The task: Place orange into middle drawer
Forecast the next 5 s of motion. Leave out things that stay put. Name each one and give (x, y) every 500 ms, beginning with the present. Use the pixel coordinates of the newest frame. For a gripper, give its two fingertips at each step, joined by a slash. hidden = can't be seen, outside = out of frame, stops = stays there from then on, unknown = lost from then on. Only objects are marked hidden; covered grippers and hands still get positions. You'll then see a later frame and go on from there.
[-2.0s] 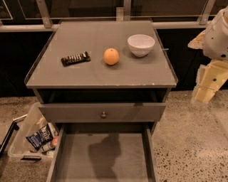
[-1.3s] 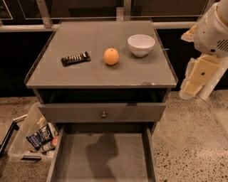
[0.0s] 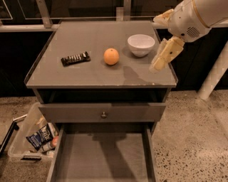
robot gripper with yellow fingers: (152, 70)/(154, 20) (144, 71)/(145, 21) (131, 70)/(131, 25) (123, 69)/(123, 28) (120, 68)/(120, 31) (116, 70)/(116, 36) (112, 73)/(112, 41) (110, 72)/(109, 44) (107, 68)/(105, 54) stops

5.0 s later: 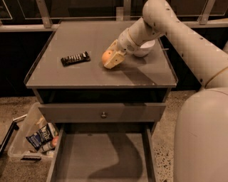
orange: (109, 58) (114, 58) (122, 58) (131, 67) (140, 76) (145, 92) (146, 98) (143, 108) (140, 119) (137, 132) (136, 136)
robot gripper with yellow fingers: (106, 67)/(104, 55) (111, 67)/(109, 54) (119, 68)/(117, 54) (127, 78)/(126, 61) (135, 88)/(136, 68) (140, 104)/(141, 83) (141, 109)/(142, 88) (138, 118)/(139, 99) (134, 129)/(137, 111) (131, 140)/(134, 123) (129, 144)/(134, 127)

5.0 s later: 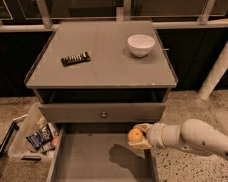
orange: (136, 136) (130, 139) (121, 147) (117, 152) (115, 152) (115, 150) (118, 148) (119, 148) stops
robot gripper with yellow fingers: (129, 144)/(134, 127) (124, 147)/(129, 131) (115, 154)/(120, 139) (111, 159)/(117, 144) (110, 159)/(115, 144) (110, 157)/(115, 143) (113, 154)/(118, 141) (113, 154)/(119, 141) (113, 154)/(118, 141) (113, 156)/(120, 139) (112, 161)/(124, 135)

